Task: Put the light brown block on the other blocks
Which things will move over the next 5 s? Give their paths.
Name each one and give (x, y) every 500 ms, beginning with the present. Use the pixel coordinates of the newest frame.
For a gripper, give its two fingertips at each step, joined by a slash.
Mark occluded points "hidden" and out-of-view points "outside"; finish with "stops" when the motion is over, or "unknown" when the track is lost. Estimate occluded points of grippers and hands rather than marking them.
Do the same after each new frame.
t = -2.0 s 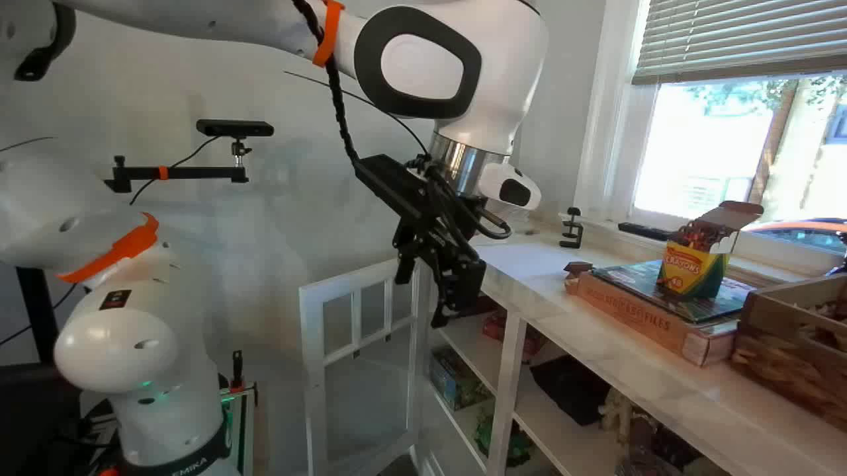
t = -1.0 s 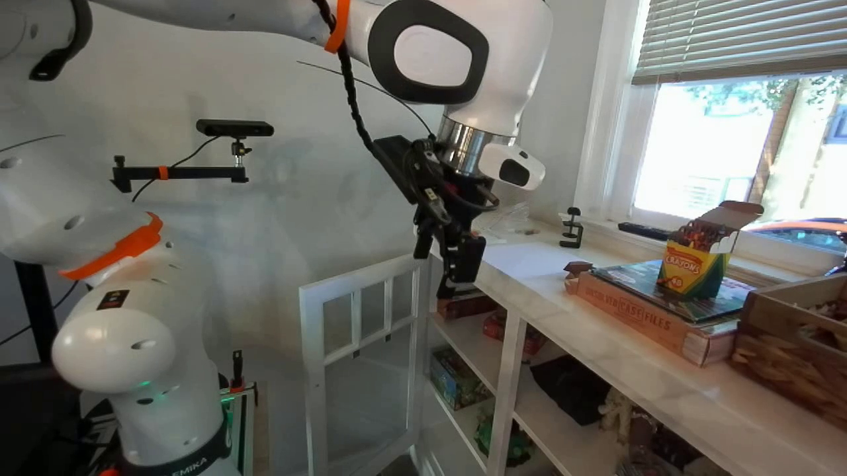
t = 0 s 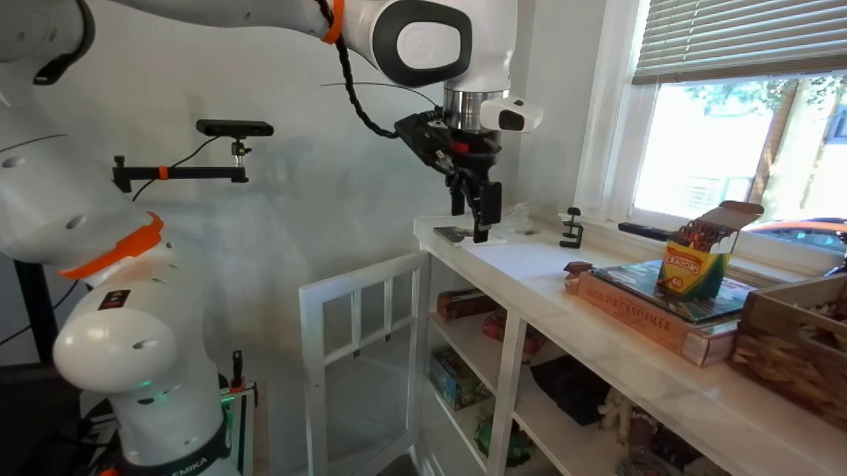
gripper: (480, 243)/(459, 218) (506, 226)/(483, 204) (531, 215)/(501, 199) (551, 223)/(518, 212) (555, 234)/(522, 223) (543, 248)/(513, 235) (543, 251)/(514, 238) (559, 262)/(528, 249) (566, 273)/(535, 259) (569, 284)/(539, 270) (572, 290)/(542, 275)

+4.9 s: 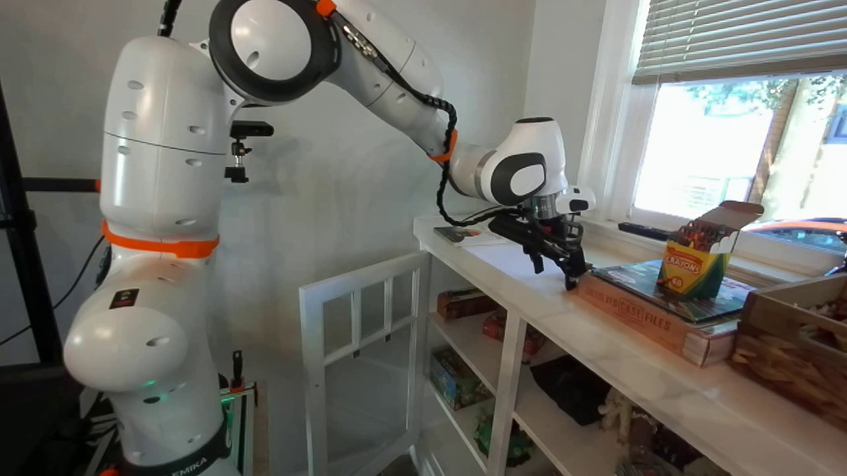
light brown block: (574, 283) (573, 284) (575, 279) (577, 271) (581, 258) (583, 246) (580, 244) (580, 248) stops
gripper: (571, 289)/(541, 274) (568, 292)/(550, 283) (563, 287)/(557, 284) (562, 273)/(558, 271) (568, 258)/(563, 256) (568, 250)/(563, 249) (564, 250)/(559, 249) (566, 254)/(561, 254) (566, 258)/(561, 258) stops

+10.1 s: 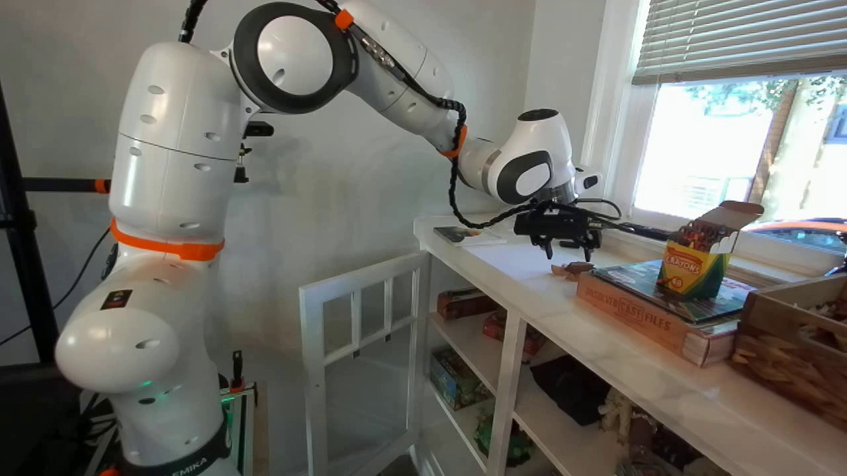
gripper: (587, 260)/(553, 259) (590, 255)/(551, 252) (568, 255)/(532, 246) (549, 254)/(521, 241) (537, 256)/(517, 241) (544, 267)/(528, 252) (551, 273)/(538, 256) (556, 275)/(547, 261) (558, 270)/(556, 267) (557, 268)/(556, 266) (566, 258)/(564, 256)

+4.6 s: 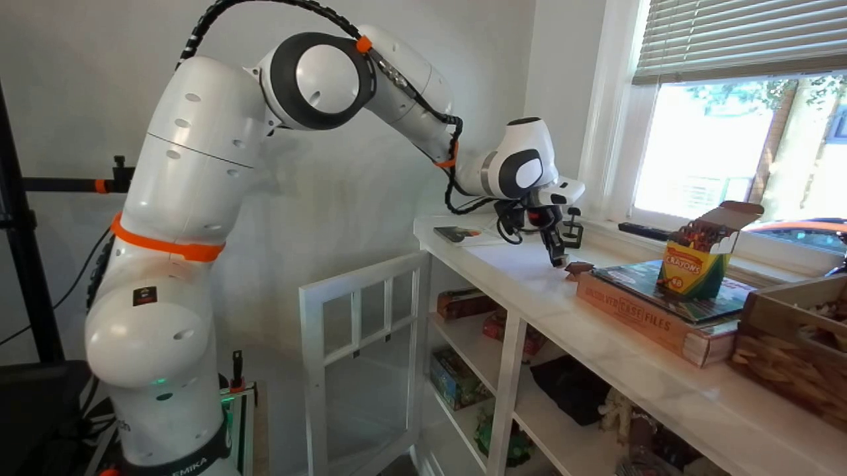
light brown block: (564, 263) (568, 260) (572, 256) (575, 255) (577, 258) (576, 261) (574, 267) (572, 274) (570, 282) stops
gripper: (558, 266)/(556, 264) (567, 257)/(566, 255) (569, 254)/(568, 252) (570, 259)/(568, 256) (572, 262)/(571, 259) (571, 263)/(569, 261) (571, 264)/(568, 259) (573, 265)/(568, 256) (572, 266)/(567, 258) (575, 272)/(567, 262) (576, 276)/(568, 267)

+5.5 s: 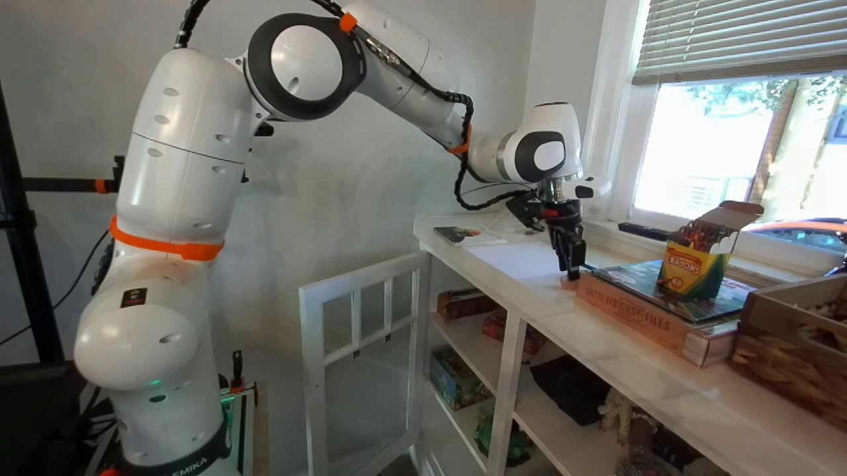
light brown block: (570, 282) (570, 282) (570, 282) (578, 276) (586, 270) (581, 267) (564, 280) stops
gripper: (575, 280)/(566, 271) (574, 283)/(565, 275) (574, 287)/(563, 278) (573, 283)/(567, 278) (580, 269)/(574, 265) (581, 258)/(575, 254) (574, 258)/(569, 255) (574, 261)/(568, 256) (579, 270)/(564, 259) (578, 280)/(564, 270) (575, 286)/(565, 279)

